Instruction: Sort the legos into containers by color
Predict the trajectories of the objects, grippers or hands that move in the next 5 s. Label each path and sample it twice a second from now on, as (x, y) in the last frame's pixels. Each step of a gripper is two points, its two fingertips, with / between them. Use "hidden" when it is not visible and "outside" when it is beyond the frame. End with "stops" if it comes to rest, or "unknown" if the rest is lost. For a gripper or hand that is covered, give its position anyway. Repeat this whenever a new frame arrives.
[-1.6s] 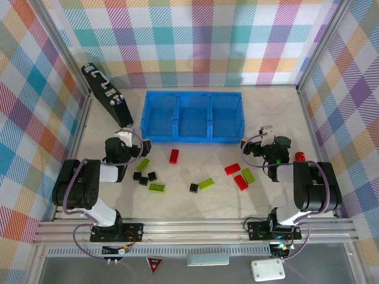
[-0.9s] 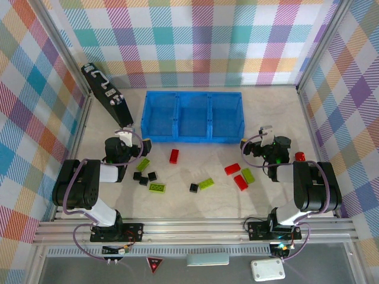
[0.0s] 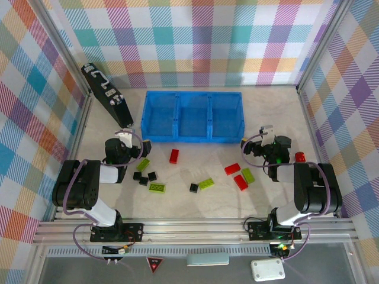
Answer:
red lego brick: (232, 169) (232, 169) (232, 169) (232, 169) (232, 169) (232, 169) (232, 169) (232, 169) (232, 168) (230, 162) (225, 144)
robot's left gripper: (129, 138)/(147, 140) (124, 135)/(143, 135) (122, 135)/(142, 132) (119, 138)/(140, 134) (117, 140)/(138, 140) (117, 139)/(138, 140) (115, 140)/(137, 140) (113, 139)/(135, 139) stops
robot's right gripper: (244, 139)/(262, 135) (246, 137)/(264, 133) (243, 138)/(260, 138) (233, 153)/(249, 153) (226, 164)/(242, 161) (225, 168)/(241, 164) (225, 170)/(240, 165) (226, 172)/(239, 167) (226, 171)/(238, 166) (225, 166)/(237, 162) (219, 143)/(231, 140)

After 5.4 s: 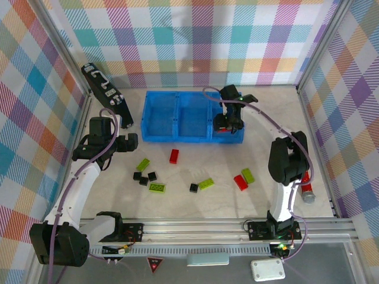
red lego brick: (224, 129) (224, 114) (223, 112) (223, 111) (223, 111) (223, 111) (222, 110) (222, 110) (221, 110) hidden (221, 110)
robot's left gripper: (110, 138)/(133, 138) (110, 138)/(133, 138) (110, 139)/(133, 139) (110, 138)/(133, 138) (110, 138)/(133, 138) (111, 138)/(133, 138) (111, 138)/(133, 138) (111, 138)/(133, 138) (111, 139)/(133, 138) (121, 144)/(141, 141) (150, 153)/(168, 154)
robot's right gripper: (219, 128)/(231, 127) (220, 113)/(231, 114) (218, 110)/(228, 111) (220, 108)/(232, 109) (219, 108)/(233, 108) (218, 109)/(228, 108) (214, 109)/(224, 109) (216, 109)/(229, 108) (215, 102)/(227, 101) (222, 114)/(234, 114) (229, 130)/(242, 130)

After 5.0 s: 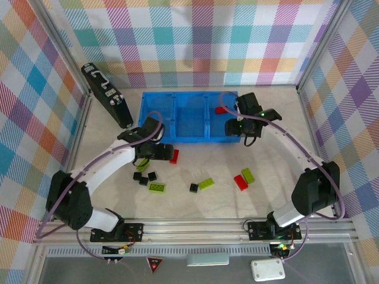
green lego brick: (143, 164) (143, 164) (143, 165) (143, 165) (143, 165) (144, 164) (144, 164) (144, 164) (148, 149) (166, 136) (184, 123)
robot's left gripper: (150, 153)/(168, 154) (153, 158)/(169, 158) (135, 166)/(151, 164) (133, 169)/(148, 166) (139, 168)/(149, 166) (141, 165)/(149, 164) (142, 163)/(149, 162) (142, 163)/(148, 162) (146, 148)/(153, 148) (165, 129)/(171, 129) (183, 120)/(189, 119)
robot's right gripper: (229, 130)/(242, 130) (231, 140)/(244, 140) (232, 142)/(245, 142) (232, 142)/(245, 142) (233, 142)/(245, 142) (233, 142)/(245, 142) (233, 142)/(246, 142) (233, 141)/(246, 141) (234, 143)/(247, 143) (236, 144)/(248, 144) (237, 145)/(250, 146)

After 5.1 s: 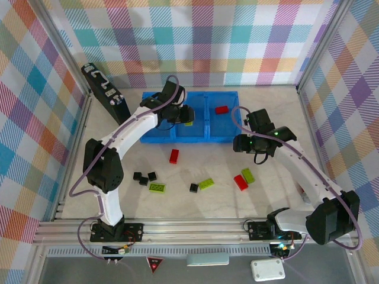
green lego brick: (188, 120) (195, 122) stops
robot's left gripper: (186, 118)/(192, 117) (194, 120)/(199, 120) (196, 124)/(200, 123) (195, 120)/(200, 120) (193, 120)/(201, 120) (193, 121)/(200, 121) (190, 116)/(198, 115) (168, 125)/(177, 125) (143, 132)/(153, 132) (140, 137)/(150, 138) (138, 136)/(148, 136)
robot's right gripper: (238, 145)/(251, 146) (240, 146)/(254, 146) (241, 148)/(254, 148) (241, 148)/(255, 149) (242, 149)/(256, 150) (242, 153)/(255, 153) (241, 165)/(254, 166) (235, 173)/(247, 174) (233, 175)/(245, 176) (232, 179)/(243, 179) (233, 179)/(243, 179)

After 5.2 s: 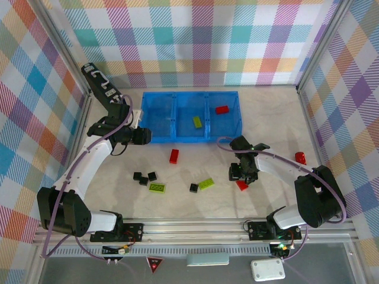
red lego brick: (241, 183) (241, 183) (241, 185) (240, 185) (235, 172) (230, 158) (225, 142) (219, 125) (215, 115) stops
robot's right gripper: (233, 179)/(244, 179) (234, 178)/(245, 178) (235, 180)/(244, 180) (236, 179)/(243, 179) (234, 174)/(241, 175) (226, 149)/(233, 149) (222, 120)/(229, 120) (216, 112)/(222, 112) (212, 111)/(218, 111) (211, 108)/(217, 109) (210, 107)/(218, 109)

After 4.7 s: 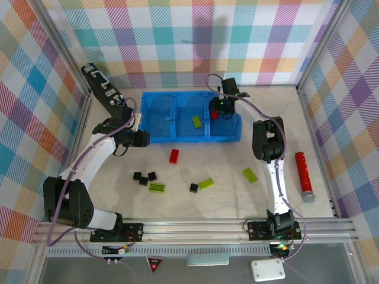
robot's left gripper: (136, 139)/(146, 140) (136, 140)/(146, 140) (136, 142)/(145, 142) (136, 145)/(146, 145) (142, 151)/(152, 150) (146, 168)/(156, 167) (147, 173)/(157, 171) (147, 174)/(157, 172) (151, 177)/(160, 175) stops
robot's right gripper: (211, 108)/(217, 109) (210, 108)/(218, 109) (213, 112)/(221, 114) (216, 130)/(225, 130) (223, 149)/(233, 149) (226, 161)/(237, 161) (227, 162)/(237, 161) (228, 162)/(239, 162) stops

